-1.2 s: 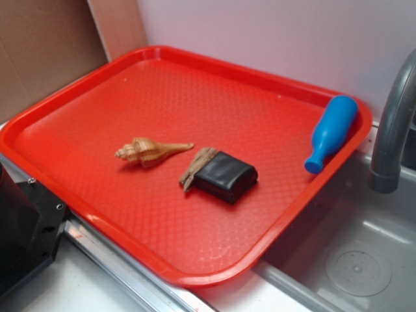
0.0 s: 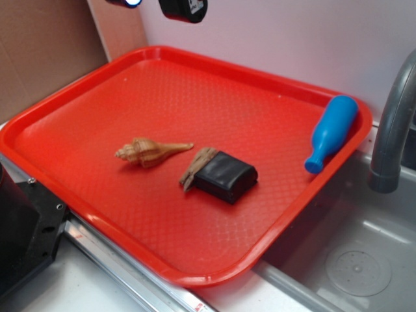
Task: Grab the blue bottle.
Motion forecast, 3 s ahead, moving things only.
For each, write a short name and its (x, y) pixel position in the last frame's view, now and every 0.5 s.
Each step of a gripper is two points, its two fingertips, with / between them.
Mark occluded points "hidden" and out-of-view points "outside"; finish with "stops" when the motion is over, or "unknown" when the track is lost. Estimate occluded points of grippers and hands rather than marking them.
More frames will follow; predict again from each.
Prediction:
blue plastic bottle: (333, 131) (333, 131) (333, 131) (333, 131) (326, 130) (302, 124) (284, 120)
black robot gripper: (129, 5)/(177, 18) (172, 38)/(223, 50) (216, 70)/(270, 83) (256, 99)/(313, 112) (280, 113)/(337, 129) (269, 122)/(321, 140) (257, 124)/(302, 144)

